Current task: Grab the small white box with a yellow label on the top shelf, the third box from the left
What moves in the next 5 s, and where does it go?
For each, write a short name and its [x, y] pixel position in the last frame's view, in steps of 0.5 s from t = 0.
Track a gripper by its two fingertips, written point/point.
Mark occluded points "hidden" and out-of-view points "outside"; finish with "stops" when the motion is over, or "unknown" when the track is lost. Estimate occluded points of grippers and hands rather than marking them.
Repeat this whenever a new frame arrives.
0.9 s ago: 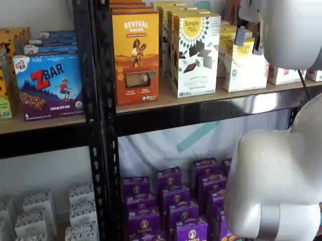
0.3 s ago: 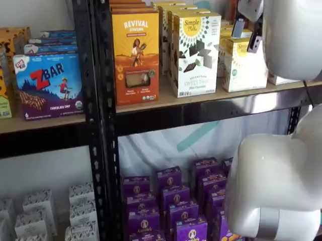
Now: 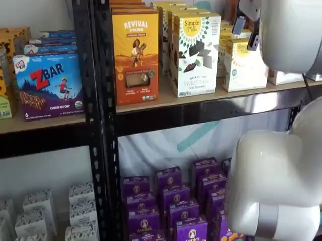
small white and yellow box: [246, 65] [246, 65] [246, 65] [246, 65] [246, 65] [247, 65] [247, 66] [248, 66] [250, 66] [252, 66] [255, 67]
robot gripper: [236, 34]/[251, 50] [236, 35]/[250, 50] [235, 41]/[250, 55] [237, 44]/[251, 57] [238, 47]/[252, 60] [239, 50]/[251, 62] [242, 54]/[250, 63] [245, 57]/[249, 64] [246, 58]/[250, 63] [248, 58]/[252, 63] [250, 58]/[253, 63]

